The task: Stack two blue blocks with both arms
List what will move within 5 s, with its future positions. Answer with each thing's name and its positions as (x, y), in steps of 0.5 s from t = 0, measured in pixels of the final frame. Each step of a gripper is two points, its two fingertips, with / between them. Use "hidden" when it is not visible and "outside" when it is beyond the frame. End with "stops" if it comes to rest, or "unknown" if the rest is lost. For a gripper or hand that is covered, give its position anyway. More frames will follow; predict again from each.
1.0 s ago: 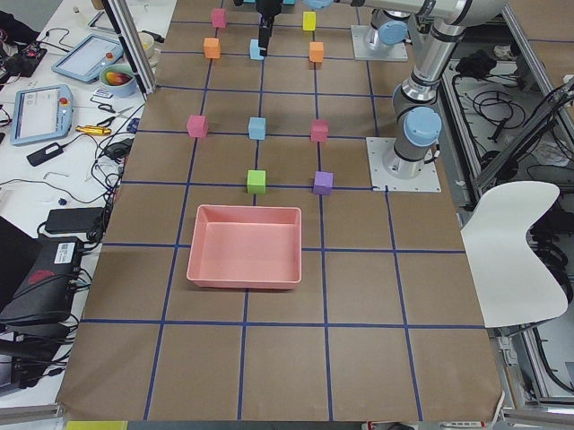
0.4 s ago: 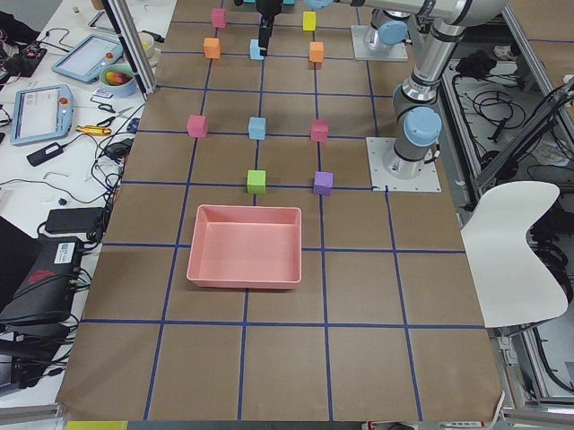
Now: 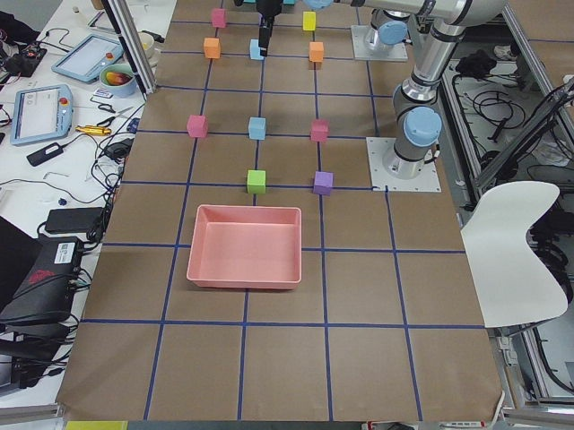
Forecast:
light blue block: (257, 128) (257, 128) (257, 128) (257, 128) (257, 128) (257, 128) (257, 128) (257, 128) (255, 127) (251, 124) (246, 116)
light blue block: (257, 49) hidden hidden hidden hidden (257, 49) hidden hidden hidden hidden (258, 85)
right gripper: (264, 56)/(264, 47) (263, 74)/(263, 65) (261, 97)/(262, 88) (259, 119)/(260, 110) (257, 130)/(258, 120) (255, 133)/(257, 124) (255, 133)/(257, 124) (255, 133)/(257, 124) (253, 131)/(255, 123) (249, 128)/(251, 120) (244, 120)/(246, 112)
left gripper: outside outside outside (250, 43)/(250, 36) (251, 45)/(251, 38) (253, 47)/(253, 40) (254, 59)/(254, 52) (254, 71)/(254, 64) (255, 79)/(255, 71) (255, 82)/(255, 74) (253, 74)/(253, 67)

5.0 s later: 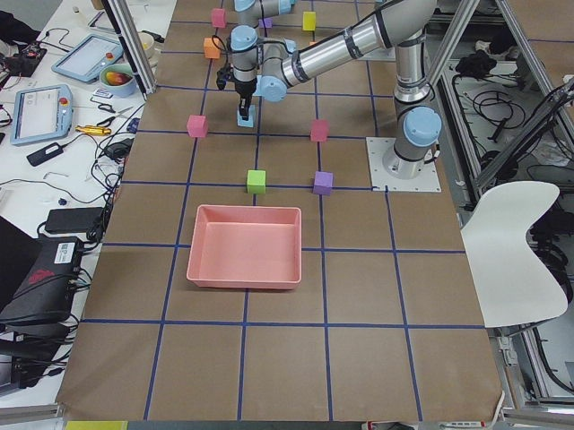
light blue block: (246, 116) (248, 96) (251, 76) (254, 68) (257, 71) stops
right gripper: (244, 119)/(246, 111) (247, 100)/(248, 92) (250, 80)/(250, 72) (253, 72)/(253, 65) (256, 75)/(256, 68) (256, 76)/(256, 69) (256, 77)/(256, 69) (256, 78)/(256, 70) (256, 79)/(256, 70) (253, 74)/(253, 66) (249, 67)/(249, 59)
left gripper: (253, 73)/(253, 66) (250, 66)/(250, 58) (248, 58)/(248, 51) (248, 56)/(248, 49) (250, 59)/(250, 52) (250, 60)/(250, 53) (250, 60)/(250, 53) (250, 61)/(250, 54) (250, 61)/(250, 54) outside outside

